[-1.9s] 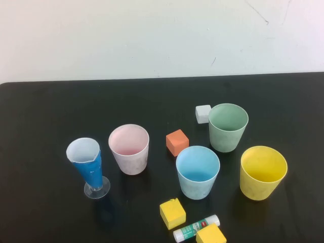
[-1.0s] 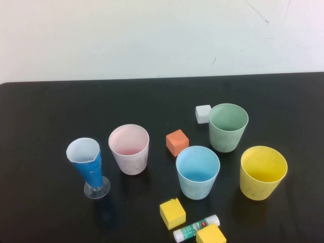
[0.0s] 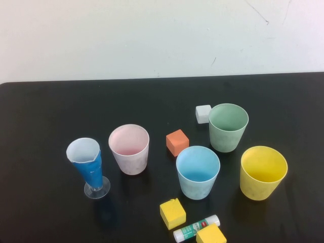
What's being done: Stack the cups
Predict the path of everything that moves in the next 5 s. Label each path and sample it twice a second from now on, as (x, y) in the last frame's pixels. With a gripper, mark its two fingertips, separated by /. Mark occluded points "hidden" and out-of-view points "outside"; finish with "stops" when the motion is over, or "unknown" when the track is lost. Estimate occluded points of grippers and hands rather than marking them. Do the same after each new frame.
pink cup: (129, 149) (129, 149) (129, 149) (129, 149) (129, 149) (129, 149) (129, 149) (129, 149) (129, 149) (129, 149) (132, 139)
robot's left gripper: outside outside outside outside outside outside (23, 237)/(23, 237) outside outside (111, 82)/(111, 82) (120, 105)/(144, 114)

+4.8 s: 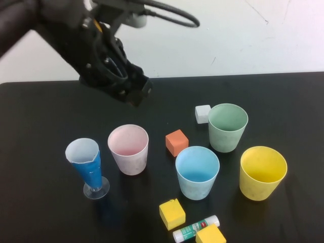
pink cup: (129, 149) (137, 124) (145, 99) (153, 74) (186, 108) (201, 149) (199, 159) (197, 165) stops
robot's left gripper: (126, 97)/(144, 104) (125, 129)/(147, 138) (137, 142)/(138, 142) (148, 71)/(149, 71) (197, 117)/(198, 118) (195, 142)/(196, 142) (197, 151)/(206, 156) (188, 89)/(189, 90) (123, 72)/(124, 73) (60, 200)/(60, 200) (35, 220)/(36, 220)
robot's right gripper: outside outside outside outside outside outside outside outside outside outside (286, 119)/(286, 119)

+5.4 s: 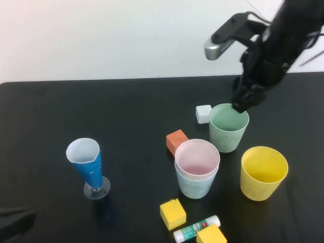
green cup: (228, 127) (229, 128) (244, 129) (269, 129) (284, 138) (267, 168) (264, 161) (249, 115) (231, 112) (206, 137) (191, 153)
yellow cup: (263, 173) (263, 173) (263, 173) (263, 173) (263, 173) (265, 175) (261, 167) (240, 123) (222, 121) (202, 144) (192, 158)
robot's left gripper: (31, 220)/(31, 220) (20, 223)/(21, 223) (19, 223)/(19, 223) (12, 222)/(12, 222) (16, 222)/(16, 222) (12, 230)/(12, 230) (12, 230)/(12, 230) (12, 230)/(12, 230) (16, 222)/(16, 222) (10, 216)/(10, 216) (1, 216)/(1, 216)
robot's right gripper: (237, 111)/(247, 99) (231, 131)/(244, 121) (235, 86)/(236, 85) (305, 61)/(306, 60) (285, 131)/(285, 130) (267, 156)/(275, 144) (263, 169)/(265, 166) (263, 91)/(265, 89) (220, 117)/(221, 115) (215, 131)/(216, 130) (205, 110)/(210, 104)

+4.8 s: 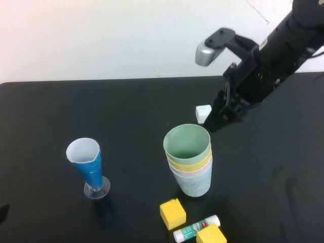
pink cup: (191, 162) (194, 163) (197, 164) stops
green cup: (189, 152) (194, 154) (199, 155) stops
yellow cup: (190, 157) (194, 159) (198, 160) stops
robot's left gripper: (4, 210)/(4, 210) outside outside outside outside outside outside outside outside outside (9, 241)/(9, 241)
robot's right gripper: (207, 129)/(213, 121) (225, 72)/(225, 72) (323, 107)/outside outside outside outside outside outside stops

